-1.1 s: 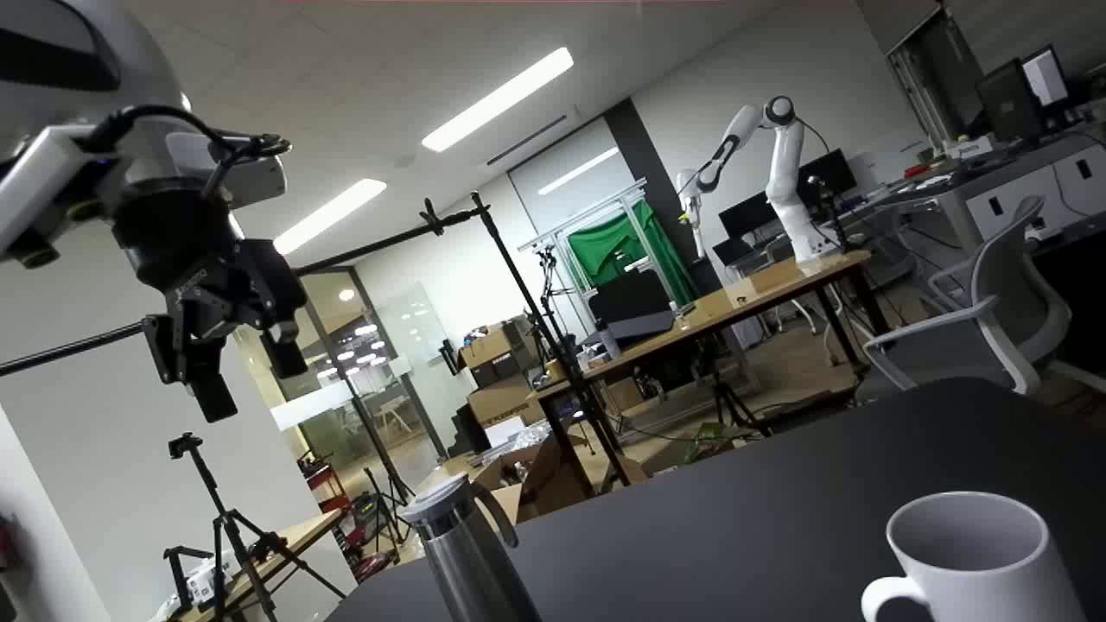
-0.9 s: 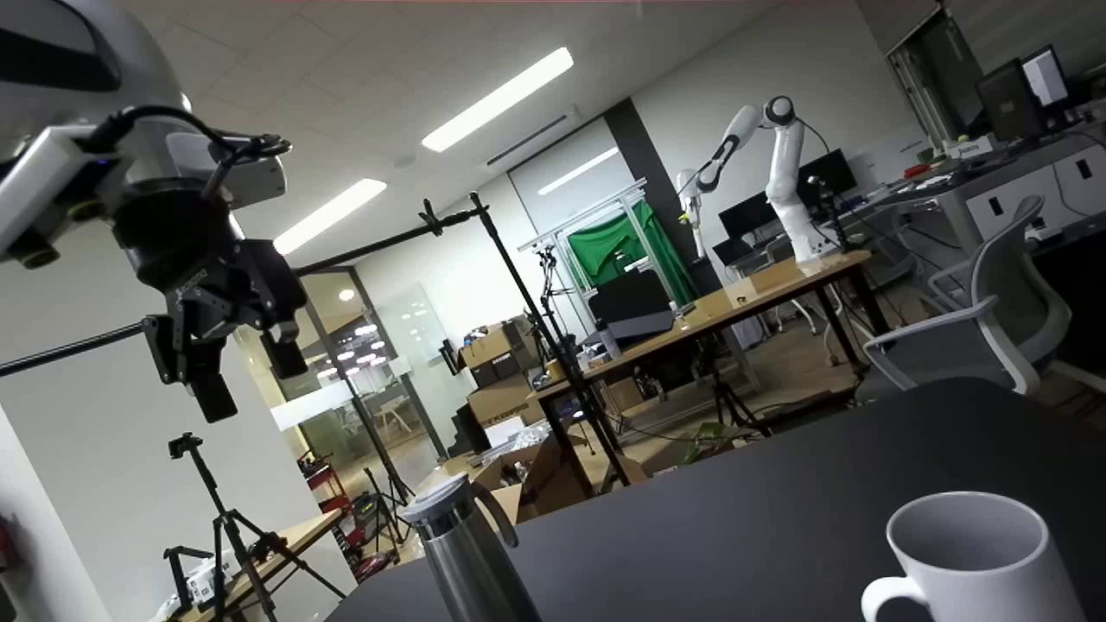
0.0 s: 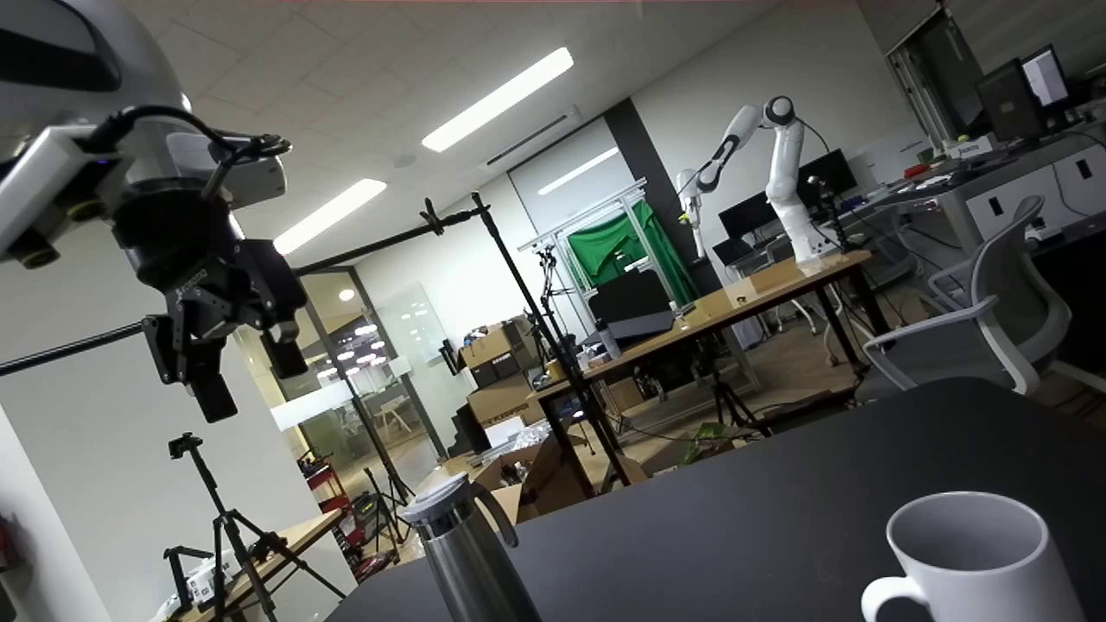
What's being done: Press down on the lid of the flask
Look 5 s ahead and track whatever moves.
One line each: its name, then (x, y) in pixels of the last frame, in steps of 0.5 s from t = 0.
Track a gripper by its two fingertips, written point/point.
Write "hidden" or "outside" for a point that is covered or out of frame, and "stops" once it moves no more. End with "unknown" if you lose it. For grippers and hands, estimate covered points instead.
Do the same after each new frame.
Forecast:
black robot gripper: (223, 416)/(290, 375) (256, 376)/(304, 345) (315, 305)/(330, 294) (349, 301)/(356, 296) (363, 329)/(370, 324) (376, 385)/(383, 381) (390, 443)/(397, 440) (405, 491)/(412, 488) (410, 505)/(417, 501) (410, 505)/(417, 502) (412, 494)/(420, 490)

